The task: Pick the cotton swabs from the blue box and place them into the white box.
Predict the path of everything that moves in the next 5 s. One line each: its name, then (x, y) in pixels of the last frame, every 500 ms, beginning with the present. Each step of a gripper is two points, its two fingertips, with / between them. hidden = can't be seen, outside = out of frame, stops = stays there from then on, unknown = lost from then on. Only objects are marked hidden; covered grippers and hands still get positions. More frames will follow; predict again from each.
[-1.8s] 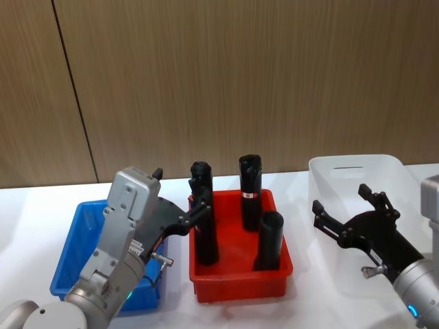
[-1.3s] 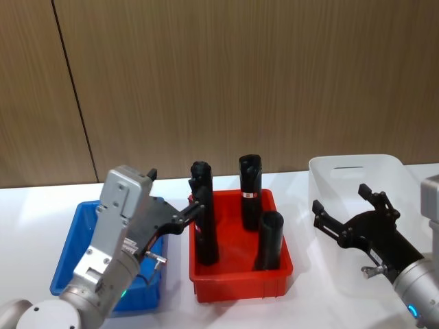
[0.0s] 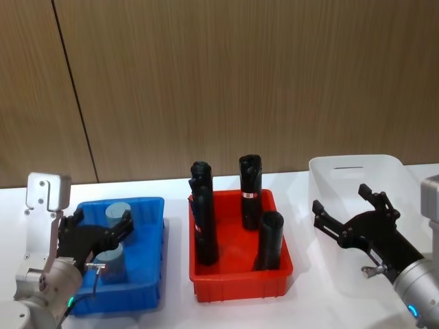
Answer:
cotton swab jar with blue lid: (112, 263) (112, 263) (112, 263) (112, 263) (112, 263) (112, 263) (109, 250) (116, 230) (135, 213) (162, 213) (192, 219)
robot's left gripper: (80, 216)/(125, 219) (73, 237)/(117, 237) (76, 250)/(118, 249) (87, 252)/(127, 251) (92, 257)/(131, 256) (98, 259)/(127, 259) (94, 249)/(121, 251) (100, 221)/(127, 227) (122, 201)/(148, 210) (152, 195)/(175, 208) (182, 200)/(201, 216)

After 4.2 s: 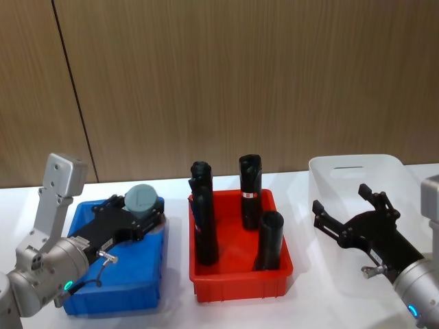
cotton swab jar with blue lid: (145, 209) (174, 215) (204, 221) (208, 227) (213, 232) (217, 236) stops
robot's left gripper: (134, 198)/(159, 208) (163, 195)/(185, 210) (194, 204)/(212, 222) (214, 216)/(227, 236) (211, 217)/(225, 238) stops
robot's right gripper: (315, 202)/(360, 186) (315, 202)/(359, 186) (315, 202)/(359, 186) (315, 202)/(360, 187) (315, 202)/(360, 186) (309, 207)/(352, 190) (294, 221)/(331, 199) (271, 245)/(300, 214) (244, 261)/(270, 224) (226, 265)/(250, 226) (212, 266)/(235, 226)

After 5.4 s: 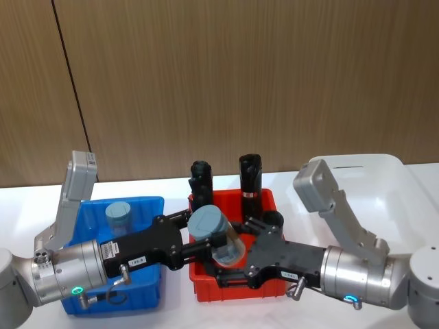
cotton swab jar with blue lid: (217, 236) (216, 235) (216, 233) (224, 228) (268, 209) (309, 196) (350, 183) (363, 210) (367, 239) stops
robot's left gripper: (210, 217)/(223, 238) (210, 217)/(223, 238) (208, 215)/(224, 241) (206, 213)/(225, 243) (206, 213)/(225, 243) (206, 213)/(225, 243) (206, 213)/(225, 243) (206, 213)/(225, 243) (206, 213)/(225, 243) (204, 211)/(229, 239) (198, 205)/(229, 232)
robot's right gripper: (205, 266)/(228, 226) (203, 259)/(220, 230) (201, 257)/(217, 231) (209, 251)/(224, 226) (254, 229)/(271, 208) (309, 203)/(329, 187) (339, 194)/(360, 181) (352, 198)/(380, 184) (352, 198)/(386, 183) (336, 203)/(371, 186) (322, 204)/(361, 187)

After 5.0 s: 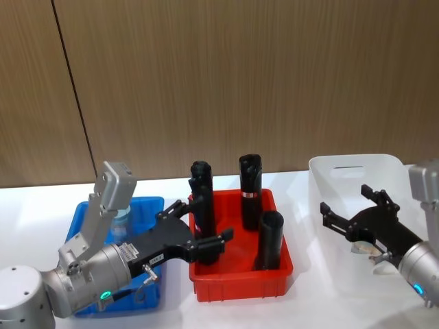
robot's left gripper: (198, 205)/(229, 232) (189, 198)/(225, 223) (177, 188)/(217, 212) (163, 178)/(207, 199) (158, 175)/(203, 195) stops
robot's right gripper: (322, 204)/(361, 187) (315, 202)/(359, 186) (315, 202)/(360, 187) (315, 202)/(360, 186) (315, 202)/(359, 186) (311, 207)/(354, 190) (291, 223)/(330, 203) (273, 231)/(308, 209) (266, 231)/(299, 210) (256, 232)/(287, 211) (253, 230)/(277, 214)

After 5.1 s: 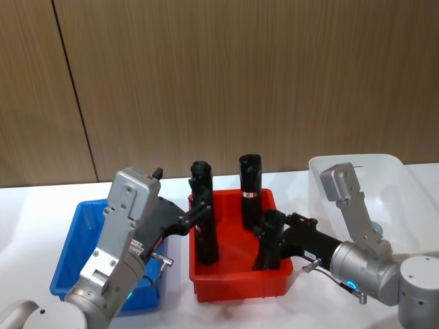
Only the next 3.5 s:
black garbage bag roll: (270, 243) (267, 239) (275, 205) (309, 163) (343, 147) (353, 159) (351, 188) (366, 212)
robot's right gripper: (254, 228)/(275, 214) (257, 218)/(271, 209) (266, 179)/(279, 171) (305, 133)/(319, 127) (340, 117)/(355, 111) (346, 133)/(360, 128) (344, 146)/(362, 139) (338, 148)/(374, 136)

